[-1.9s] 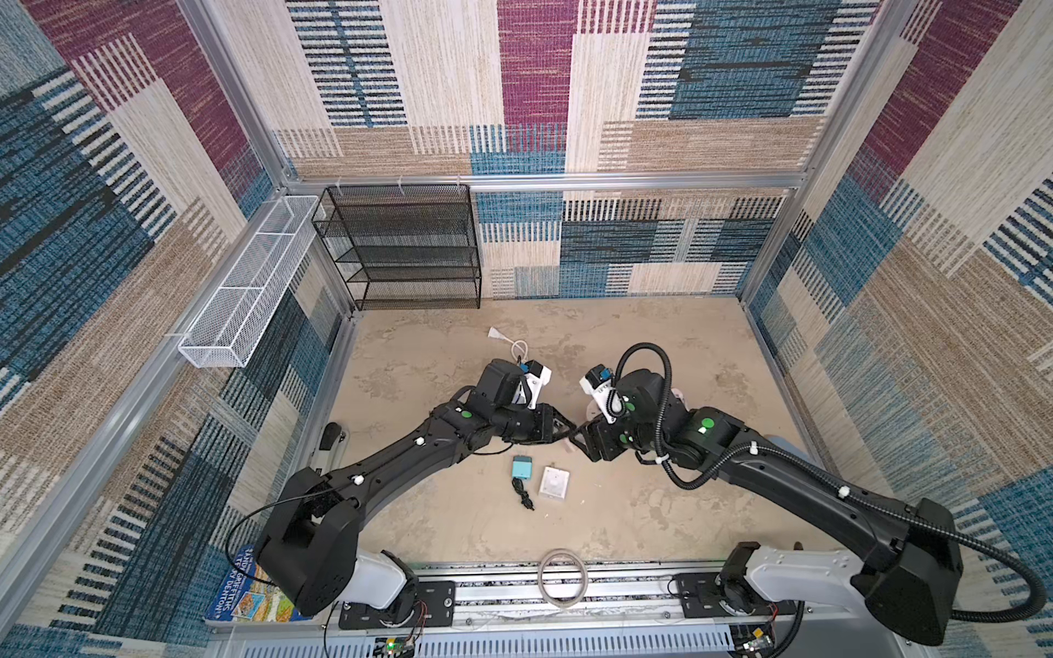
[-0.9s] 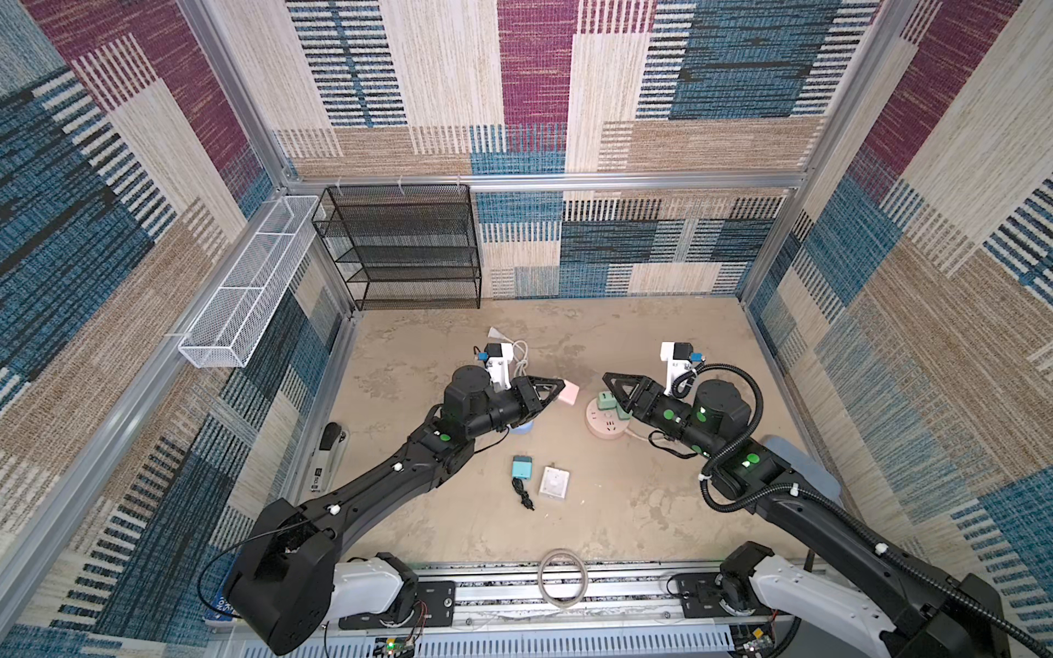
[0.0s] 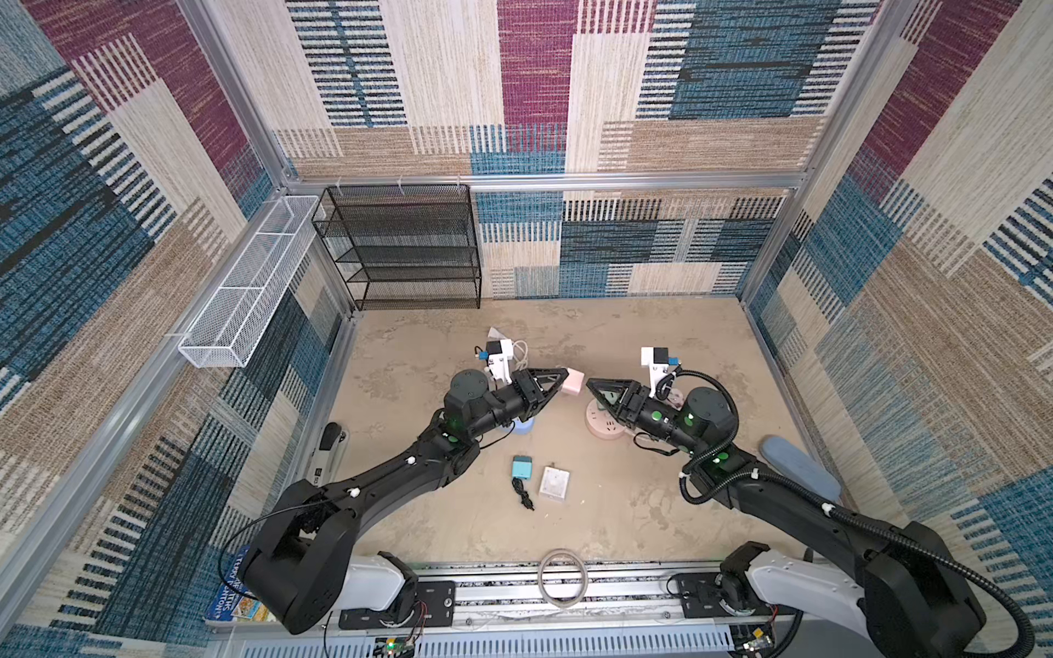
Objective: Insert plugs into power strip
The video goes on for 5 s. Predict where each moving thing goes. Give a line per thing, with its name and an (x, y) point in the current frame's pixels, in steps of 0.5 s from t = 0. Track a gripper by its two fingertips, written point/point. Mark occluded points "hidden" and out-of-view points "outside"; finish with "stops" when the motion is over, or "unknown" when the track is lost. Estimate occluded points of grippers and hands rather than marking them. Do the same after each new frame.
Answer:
pink plug adapter: (573, 382) (571, 378) (574, 375) (573, 374) (577, 370) (582, 378) (591, 398) hidden hidden hidden hidden
robot's left gripper: (563, 379)/(566, 373) (563, 376)/(566, 371) (568, 376)/(569, 370) (566, 374)/(567, 368) (546, 380)/(567, 359) (501, 411)/(541, 405) (488, 428)/(529, 424) (491, 432)/(530, 428) stops
robot's right gripper: (588, 382)/(591, 388) (581, 381)/(583, 387) (573, 376)/(574, 382) (570, 373)/(570, 377) (574, 370)/(578, 374) (576, 376)/(584, 380) (586, 396)/(596, 399) (590, 395)/(601, 397) (588, 405)/(599, 405) stops

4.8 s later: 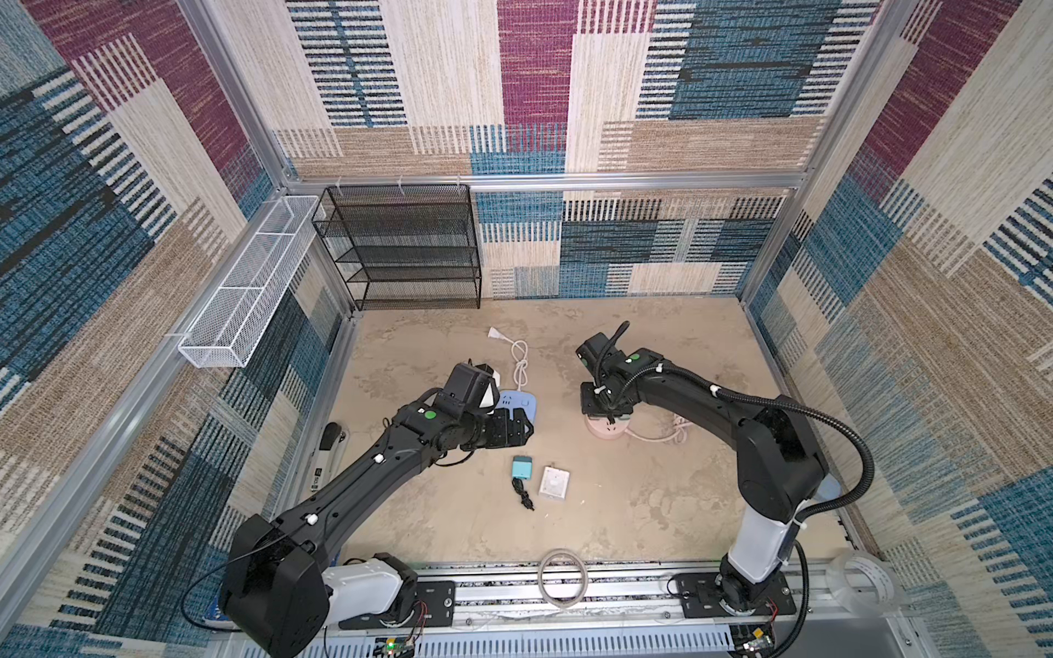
robot's right gripper: (590, 409)/(601, 409) (589, 409)/(599, 408) (591, 412)/(602, 411) (591, 412)/(602, 411) (591, 414)/(602, 413) (592, 413)/(603, 413) (591, 421)/(602, 420) (592, 418)/(602, 418) (597, 422)/(616, 421) (629, 409)/(630, 409) (642, 411)/(644, 411)

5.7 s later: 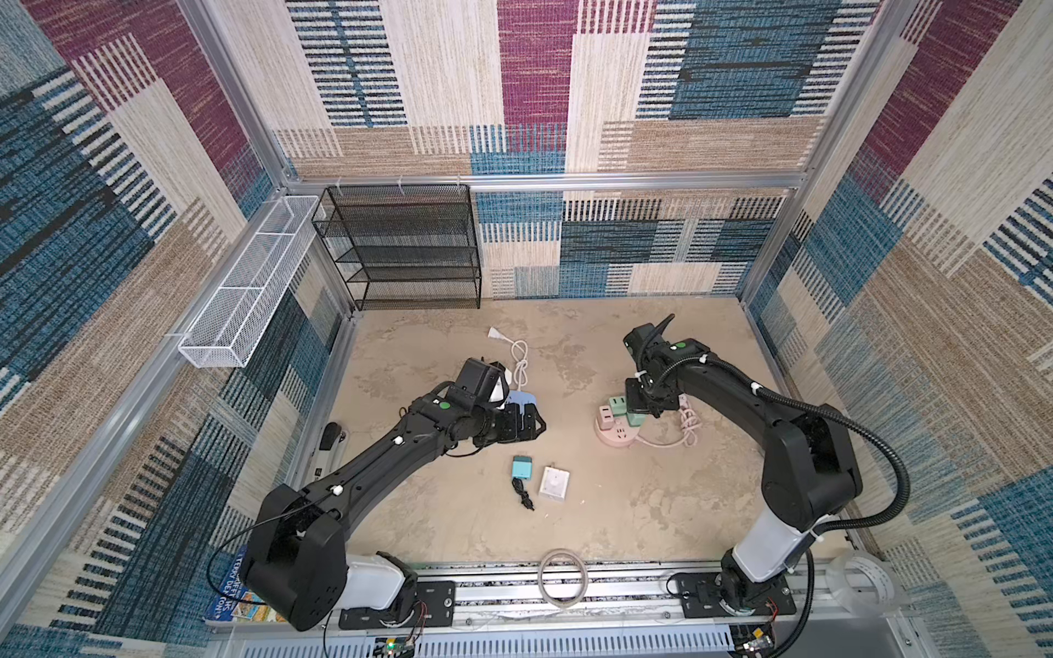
robot's left gripper: (508, 433)/(545, 427) (511, 435)/(548, 429) (511, 434)/(547, 428) (500, 409)/(539, 404) (499, 383)/(534, 373) (509, 396)/(537, 384) (501, 399)/(532, 386) (492, 440)/(527, 437) (508, 451)/(532, 452) (510, 459)/(537, 462) (513, 465)/(535, 468)
robot's right gripper: (640, 411)/(641, 411) (631, 407)/(631, 407) (624, 403)/(625, 403) (608, 395)/(627, 395) (602, 401)/(618, 401) (604, 405)/(619, 405) (601, 407)/(616, 407) (601, 400)/(612, 401) stops

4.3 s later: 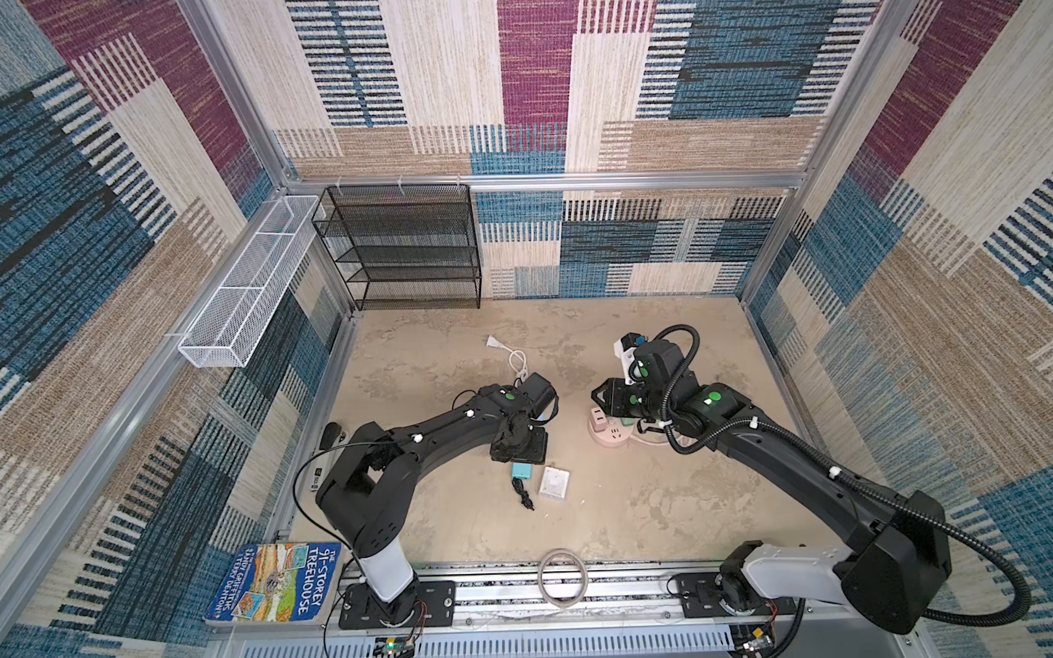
teal charger with black cable: (522, 474) (522, 474) (522, 475) (522, 467) (523, 427) (527, 382) (534, 363) stops
robot's left gripper: (511, 456)/(539, 458) (511, 464)/(536, 467) (514, 466)/(535, 468) (516, 459)/(535, 462) (508, 406)/(528, 404) (502, 367)/(513, 358) (523, 357)/(526, 346) stops
robot's right gripper: (592, 395)/(602, 396) (593, 399)/(604, 400) (594, 402)/(606, 403) (594, 403)/(605, 404) (582, 385)/(593, 386) (563, 378)/(573, 382) (568, 365)/(569, 372) (560, 354)/(558, 363) (549, 353)/(547, 363) (543, 362)/(539, 371) (548, 347)/(543, 357)

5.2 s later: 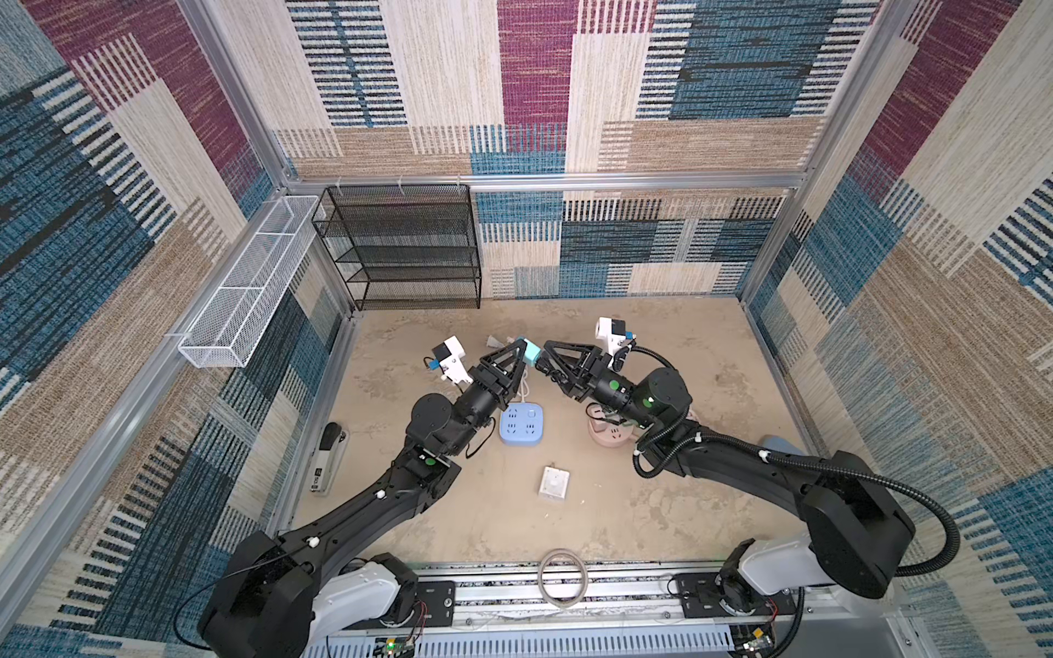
teal charger with black cable: (535, 355) (533, 359) (531, 360) (525, 359) (510, 347) (504, 358) (505, 381) (512, 395) (512, 402) stops
robot's left gripper: (525, 352)/(524, 343) (525, 355)/(524, 345) (524, 356)/(523, 347) (518, 356)/(518, 346) (476, 367)/(486, 344) (420, 391)/(458, 365) (411, 421)/(453, 397) (418, 433)/(458, 411) (429, 437)/(467, 417) stops
robot's right gripper: (546, 345)/(541, 356) (537, 347)/(534, 359) (530, 352)/(528, 363) (524, 353)/(523, 360) (518, 346)/(522, 354) (489, 345)/(501, 351) (499, 381)/(515, 385) (502, 389)/(518, 392) (504, 399)/(521, 402) stops

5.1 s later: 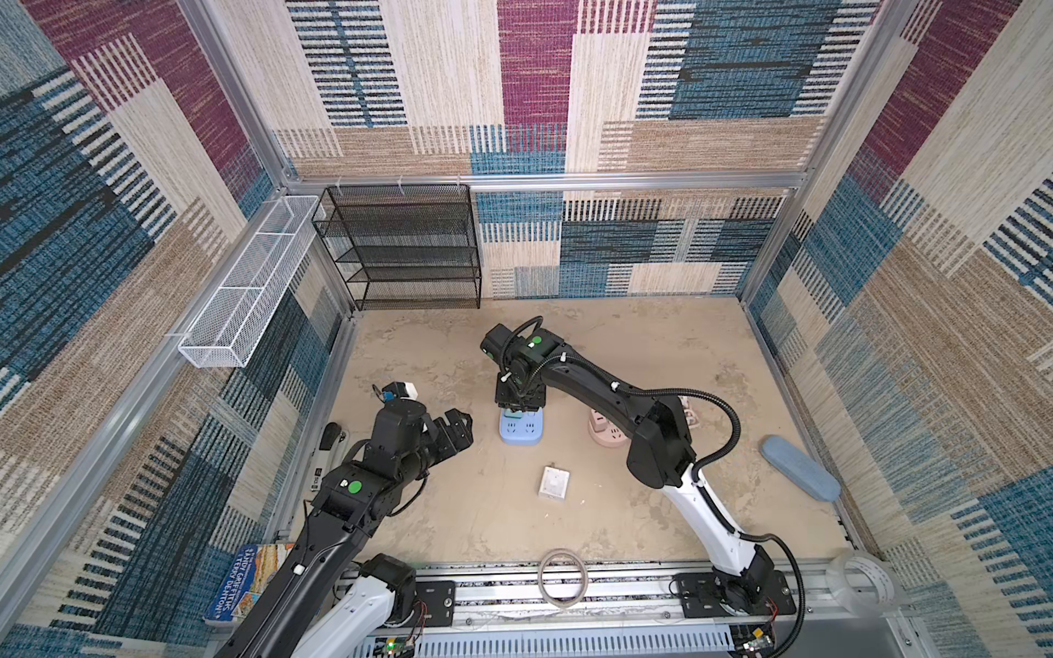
teal charger with black cable: (513, 410) (523, 415) (535, 422) (536, 423) (535, 419) stops
square blue power strip: (522, 423) (533, 429) stops
robot's left gripper: (432, 438)/(469, 418) (436, 439)/(472, 419) (442, 443)/(477, 424) (446, 441)/(481, 423) (447, 443)/(481, 424) (443, 438)/(477, 419) (442, 440)/(476, 421) (450, 446)/(485, 429) (457, 459)/(493, 448) stops
robot's right gripper: (507, 405)/(523, 407) (516, 412)/(533, 412) (529, 421)/(546, 420) (530, 424)/(546, 422) (529, 424)/(546, 423) (525, 412)/(543, 411) (522, 412)/(543, 411) (524, 385)/(546, 384) (555, 452)/(592, 444) (554, 471)/(579, 451) (548, 490)/(570, 464)

